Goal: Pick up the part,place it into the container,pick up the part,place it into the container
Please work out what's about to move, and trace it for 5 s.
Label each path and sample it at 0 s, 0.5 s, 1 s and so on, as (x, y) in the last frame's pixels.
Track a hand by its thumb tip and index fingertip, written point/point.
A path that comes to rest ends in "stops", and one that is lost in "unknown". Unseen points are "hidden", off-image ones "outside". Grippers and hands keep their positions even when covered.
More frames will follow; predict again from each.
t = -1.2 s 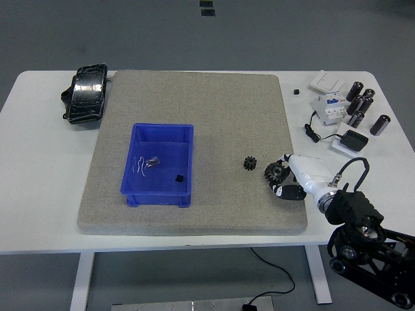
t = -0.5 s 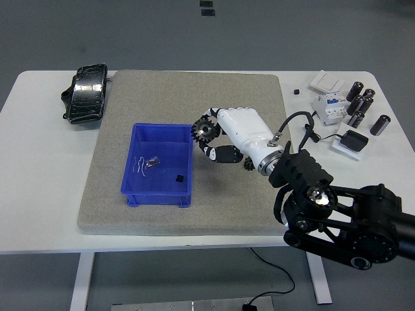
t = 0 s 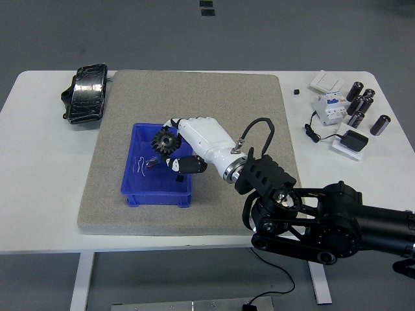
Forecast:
large black gear: (165, 143) (160, 151) (175, 173) (184, 179) stops
small black gear: hidden hidden hidden (250, 163) (250, 163) (250, 164) (251, 165) (251, 166) (233, 146) (184, 137) (171, 151)
blue plastic bin: (158, 165) (158, 165) (165, 165) stops
white and black robot hand: (163, 156)/(163, 129) (161, 167)/(158, 137) (167, 149)/(170, 113) (206, 147)/(214, 113) (233, 163)/(241, 137) (238, 173)/(244, 154) (243, 171)/(245, 157) (247, 171)/(246, 159) (228, 153)/(226, 140) (180, 145)/(177, 130) (168, 159)/(164, 145)

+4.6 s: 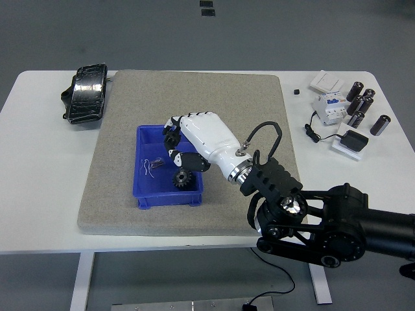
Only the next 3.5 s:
small black gear: (172, 139) (171, 154) (166, 154) (163, 146) stops
white and black robot hand: (168, 146)/(165, 132) (169, 162)/(164, 148) (172, 165)/(167, 145) (188, 139)/(190, 117) (253, 106)/(259, 89) (294, 107)/(300, 95) (319, 117)/(321, 102) (329, 122)/(326, 100)

